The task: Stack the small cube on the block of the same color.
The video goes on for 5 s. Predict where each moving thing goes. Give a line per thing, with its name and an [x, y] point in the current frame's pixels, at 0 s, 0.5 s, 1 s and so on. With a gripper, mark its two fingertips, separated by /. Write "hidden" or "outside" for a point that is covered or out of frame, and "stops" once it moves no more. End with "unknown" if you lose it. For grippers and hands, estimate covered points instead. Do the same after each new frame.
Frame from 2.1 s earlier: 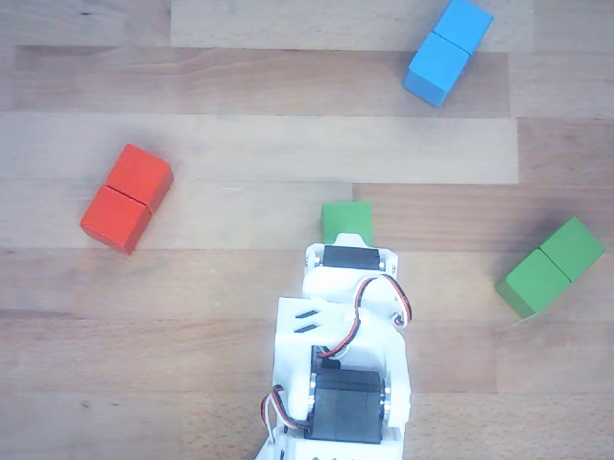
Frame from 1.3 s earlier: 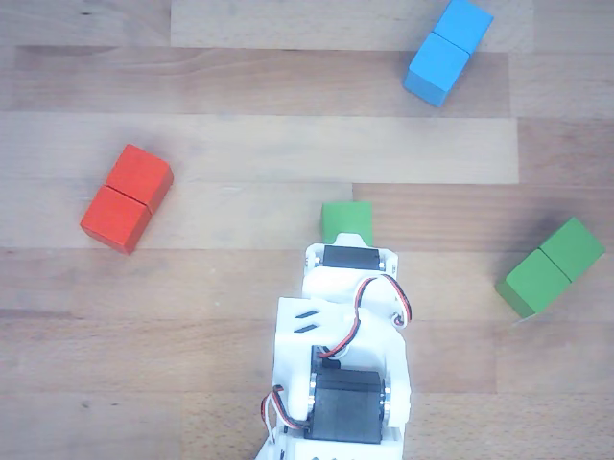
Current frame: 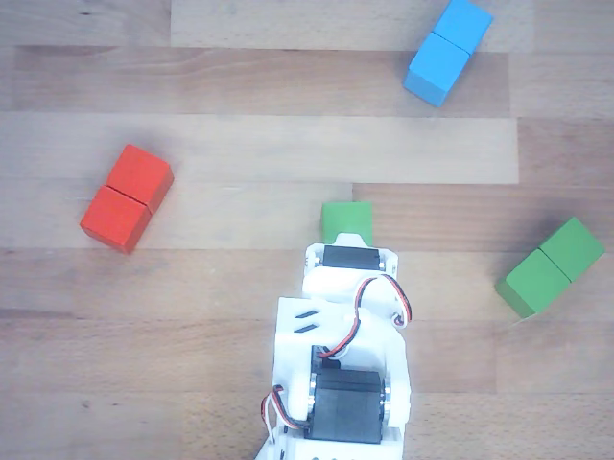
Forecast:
white robot gripper: [347, 266]/[347, 278] [349, 261]/[349, 272] [357, 209]/[357, 222] [357, 199]/[357, 231] [357, 182]/[356, 244] [357, 184]/[355, 254] [355, 191]/[353, 253] [354, 195]/[352, 244] [390, 178]/[384, 224] [449, 149]/[437, 197] [555, 183]/[527, 223]

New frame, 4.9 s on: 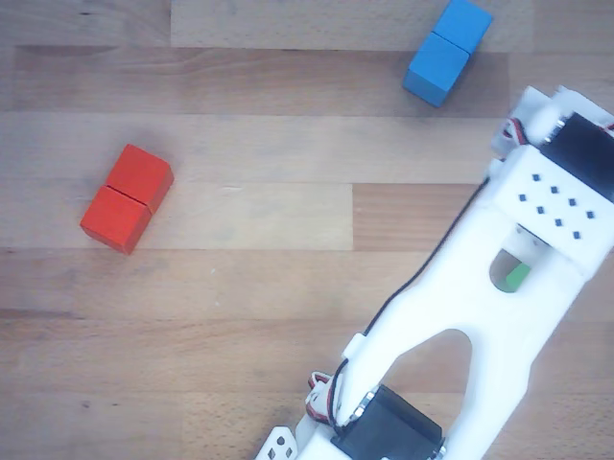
white robot gripper: [545, 177]/[519, 218] [595, 208]/[558, 242] [590, 213]/[555, 246] [585, 218]/[550, 250] [584, 218]/[550, 251] [594, 208]/[551, 251] [608, 193]/[555, 246] [597, 162]/[544, 226] [563, 131]/[516, 206] [460, 112]/[436, 204] [358, 94]/[356, 203]

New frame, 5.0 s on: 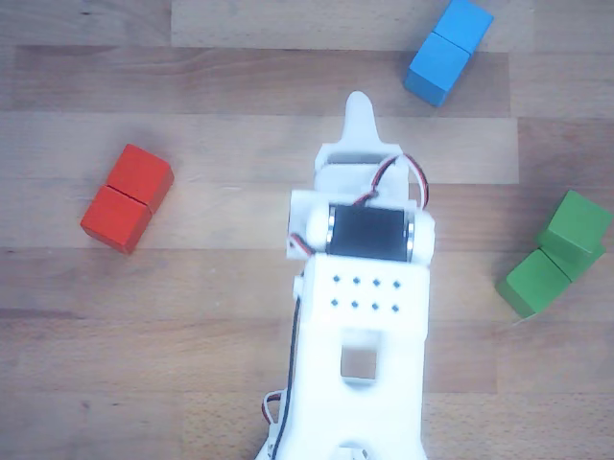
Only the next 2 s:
white robot gripper: [358, 94]/[356, 203] [353, 201]/[352, 234] [351, 243]/[350, 258] [350, 265]/[349, 276] [350, 265]/[349, 277]

